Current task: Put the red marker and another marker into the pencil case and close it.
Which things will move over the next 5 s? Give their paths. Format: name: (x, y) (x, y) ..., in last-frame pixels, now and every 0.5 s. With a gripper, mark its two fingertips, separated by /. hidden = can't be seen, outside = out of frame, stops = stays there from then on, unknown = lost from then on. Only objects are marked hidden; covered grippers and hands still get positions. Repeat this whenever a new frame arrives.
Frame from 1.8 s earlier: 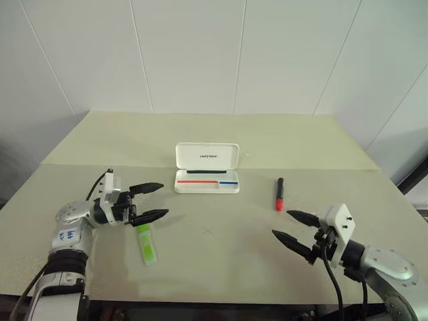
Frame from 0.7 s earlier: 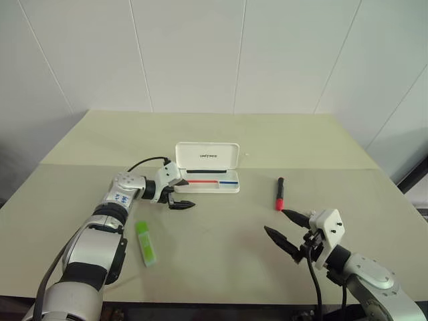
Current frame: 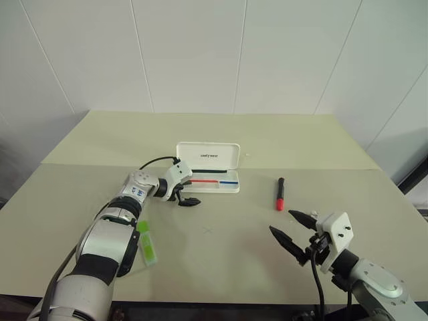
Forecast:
white pencil case: (208, 168) (207, 168) (195, 167) (209, 177) (223, 206) (228, 217) stops
left gripper: (192, 183)/(201, 202) (196, 189)/(198, 194) (193, 189)/(195, 193) (199, 203)/(202, 207) (207, 235)/(209, 240) (213, 247)/(214, 251) (219, 240)/(219, 265) (216, 228)/(217, 264) (202, 210)/(202, 245) (189, 202)/(187, 236) (179, 195)/(176, 229)
right gripper: (288, 211)/(270, 226) (288, 207)/(269, 223) (286, 203)/(268, 219) (292, 205)/(278, 225) (312, 228)/(309, 257) (312, 225)/(308, 254) (307, 223)/(302, 251) (298, 214)/(291, 239) (290, 202)/(277, 219) (287, 201)/(270, 213) (284, 199)/(266, 203)

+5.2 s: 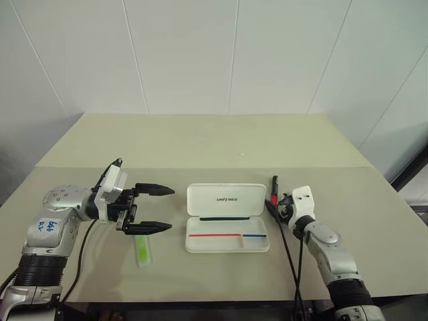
red-capped black marker: (274, 192) (270, 189) (285, 156) (238, 195) (222, 223) (223, 223) (225, 223) (227, 223) stops
green highlighter: (142, 244) (146, 242) (139, 246) (141, 245) (140, 246) (140, 246) (141, 245) (144, 243) (146, 241) (144, 243) (142, 230)
left gripper: (175, 192)/(172, 226) (174, 191)/(171, 225) (172, 190)/(170, 223) (161, 196)/(161, 228) (161, 201)/(161, 233) (161, 202)/(162, 234) (156, 203)/(164, 228) (141, 201)/(165, 209) (133, 233)/(163, 233) (137, 233)/(151, 233) (138, 221)/(152, 223)
right gripper: (282, 198)/(265, 199) (278, 197)/(271, 199) (293, 166)/(286, 169) (254, 196)/(249, 205) (237, 218)/(234, 231) (235, 214)/(236, 237) (244, 214)/(246, 240) (265, 214)/(272, 244) (268, 211)/(272, 238) (267, 208)/(270, 235) (271, 208)/(273, 235)

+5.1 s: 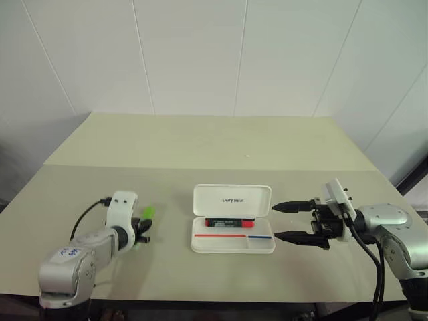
green highlighter: (142, 228) (169, 201) (204, 221) (223, 230) (227, 238) (224, 238) (222, 241) (220, 243) stops
left gripper: (138, 219)/(152, 221) (173, 193)/(181, 202) (210, 214)/(214, 227) (229, 223)/(231, 237) (234, 231)/(235, 245) (232, 231)/(233, 248) (231, 230)/(233, 261) (229, 239)/(231, 270) (223, 224)/(222, 259) (214, 193)/(211, 230) (201, 195)/(199, 232)
right gripper: (272, 208)/(274, 235) (292, 211)/(294, 238) (297, 216)/(297, 242) (300, 220)/(297, 246) (300, 221)/(296, 246) (300, 220)/(296, 245) (300, 220)/(295, 244) (300, 219)/(294, 242) (311, 212)/(299, 229) (329, 200)/(306, 208) (330, 215)/(302, 215)

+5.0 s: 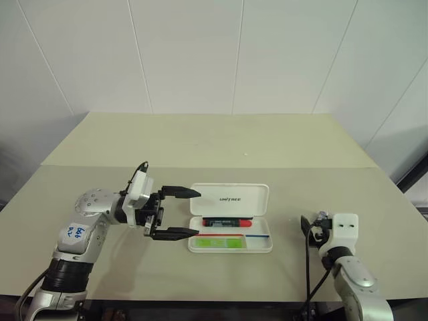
small grey eraser: (322, 218) (320, 217) (320, 217) (297, 201) (271, 216) (262, 235) (259, 240) (259, 244) stops
left gripper: (201, 195)/(199, 232) (189, 197)/(183, 235) (184, 197)/(179, 235) (186, 196)/(180, 235) (186, 196)/(182, 234) (181, 199)/(178, 237) (174, 205)/(171, 243) (171, 198)/(170, 233) (169, 186)/(169, 214) (169, 179)/(170, 197) (182, 186)/(182, 189)
right gripper: (330, 215)/(302, 215) (327, 212)/(303, 212) (324, 212)/(315, 213) (298, 197)/(290, 199) (269, 212)/(264, 218) (259, 229)/(257, 239) (254, 231)/(255, 243) (264, 220)/(265, 241) (282, 206)/(282, 231) (298, 196)/(297, 223) (306, 199)/(305, 227)

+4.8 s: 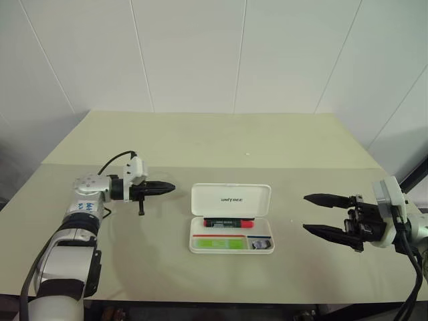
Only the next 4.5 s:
white pencil case: (231, 219) (231, 219) (231, 221) (232, 226) (232, 231) stops
left gripper: (175, 186)/(175, 189) (192, 185)/(192, 189) (207, 187)/(207, 190) (214, 203)/(213, 206) (220, 219)/(219, 223) (223, 226)/(221, 229) (223, 220)/(222, 223) (223, 213)/(222, 216) (198, 195)/(197, 212) (175, 182)/(175, 213)
right gripper: (304, 197)/(303, 225) (310, 202)/(308, 229) (329, 195)/(328, 221) (326, 192)/(327, 218) (323, 189)/(327, 215) (319, 187)/(324, 214) (317, 183)/(322, 209) (315, 177)/(321, 202) (321, 176)/(326, 202) (326, 175)/(332, 201)

